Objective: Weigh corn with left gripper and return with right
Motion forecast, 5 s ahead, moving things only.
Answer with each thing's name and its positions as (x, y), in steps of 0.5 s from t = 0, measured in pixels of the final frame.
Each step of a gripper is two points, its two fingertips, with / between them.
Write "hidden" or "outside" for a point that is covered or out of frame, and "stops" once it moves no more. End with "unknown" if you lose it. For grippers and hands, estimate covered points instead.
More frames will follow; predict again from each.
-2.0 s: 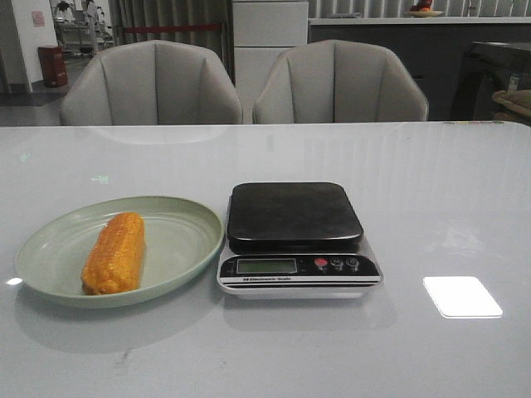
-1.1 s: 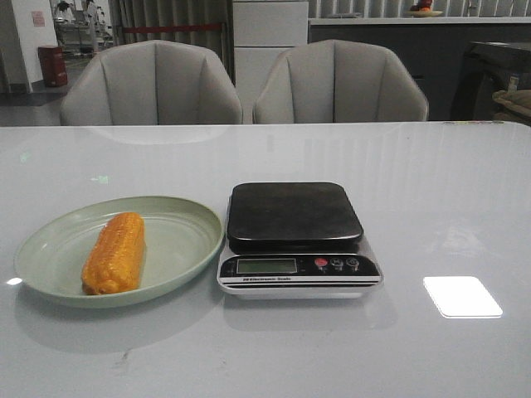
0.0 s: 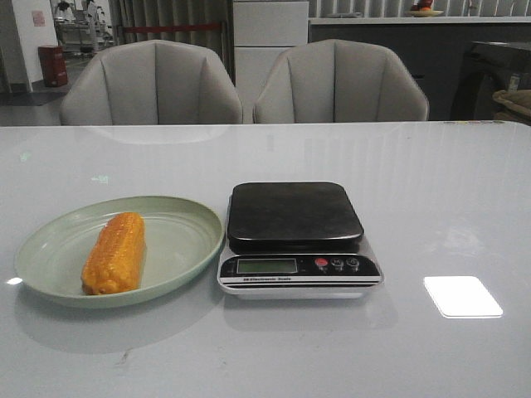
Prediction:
orange corn cob: (114, 253) (114, 253) (114, 253) (114, 253) (114, 253) (114, 253) (112, 255) (144, 232) (251, 175) (269, 186) (282, 200)
robot's left gripper: outside outside outside outside outside/(31, 83) (77, 195)/(136, 198) (102, 258)/(149, 258) (146, 239)/(172, 240) (251, 174)/(278, 172) (288, 214)/(322, 210) (268, 167)/(312, 165)

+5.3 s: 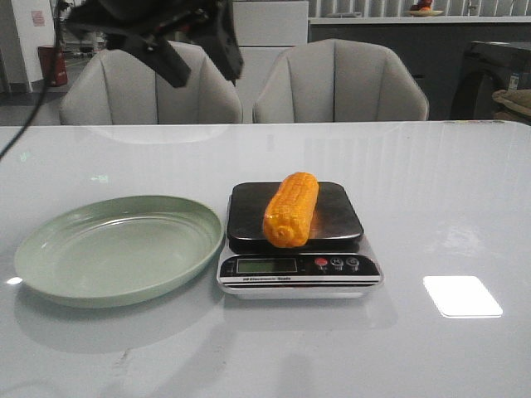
orange corn cob: (291, 210) (291, 210) (291, 210) (291, 210) (291, 210) (291, 210) (291, 210) (291, 210) (291, 210) (292, 210) (275, 192)
robot's left gripper: (205, 85)/(245, 79) outside outside stops
robot's right gripper: outside outside outside outside outside outside outside (454, 47)/(527, 64) (297, 110)/(359, 121) (265, 182)/(322, 191) (270, 239)/(316, 244)

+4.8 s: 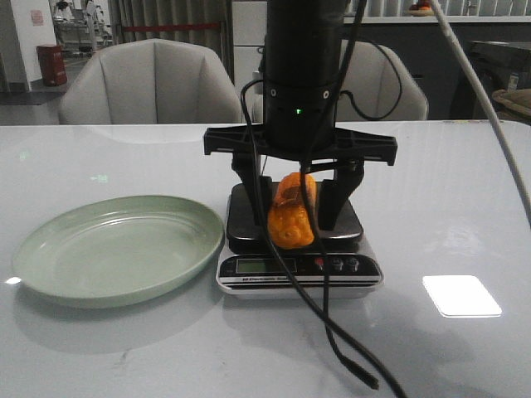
orange corn cob: (293, 211) (240, 155) (142, 194) (95, 238) (79, 254) (82, 255) stops
robot's right gripper: (268, 235)/(321, 241) (218, 187)/(264, 195) (80, 219)/(133, 228) (78, 246)/(145, 257) (176, 149)/(241, 156) (303, 65)/(363, 75) (441, 51)/(509, 59) outside outside stops

